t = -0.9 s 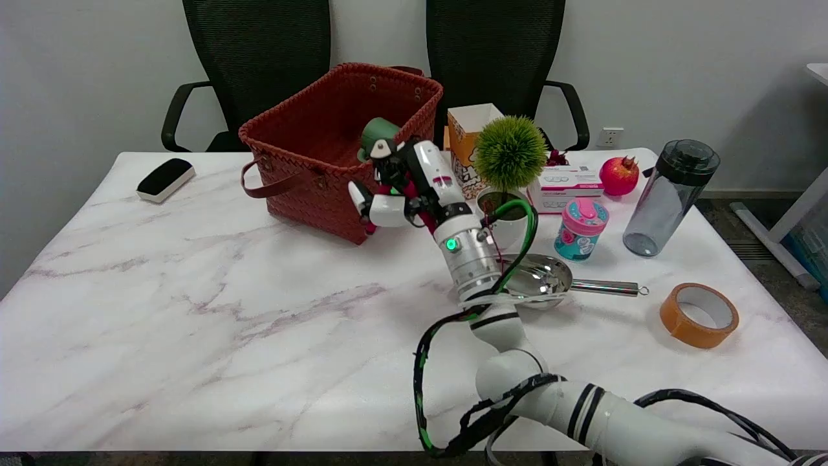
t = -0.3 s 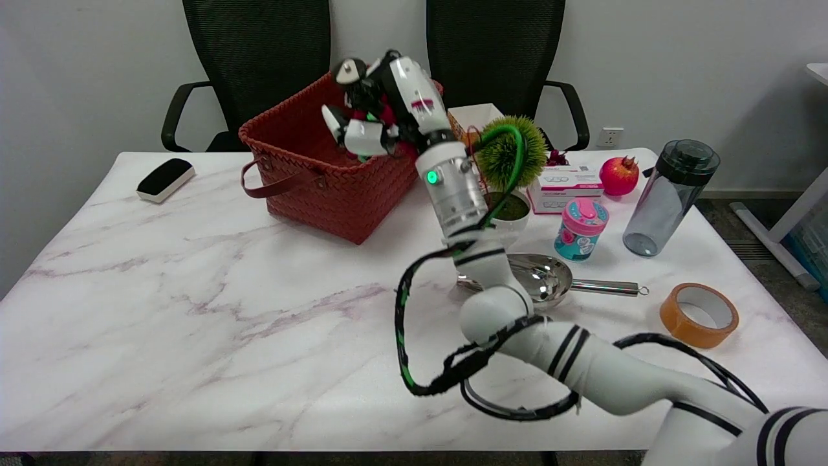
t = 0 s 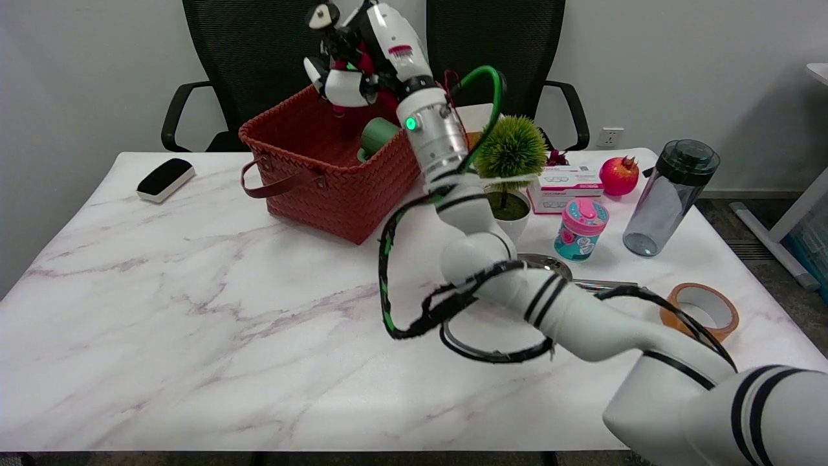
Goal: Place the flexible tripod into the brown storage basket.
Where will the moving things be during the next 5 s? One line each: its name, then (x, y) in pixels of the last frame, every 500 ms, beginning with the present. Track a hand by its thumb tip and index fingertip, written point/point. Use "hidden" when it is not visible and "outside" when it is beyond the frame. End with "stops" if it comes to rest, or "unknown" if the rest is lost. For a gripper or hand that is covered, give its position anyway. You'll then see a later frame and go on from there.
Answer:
red and black flexible tripod: (351, 57) (331, 28) (308, 48) (303, 80) (305, 76) (303, 82) hidden hidden hidden hidden hidden
white five-fingered robot hand: (308, 61)/(333, 31) (296, 39)/(317, 6) (279, 65)/(300, 34) (276, 97)/(294, 67) (278, 93)/(296, 65) (257, 92)/(283, 65) (249, 111)/(295, 31) (243, 111)/(305, 5) (265, 96)/(329, 0) (310, 118)/(377, 14) (342, 155)/(414, 35)

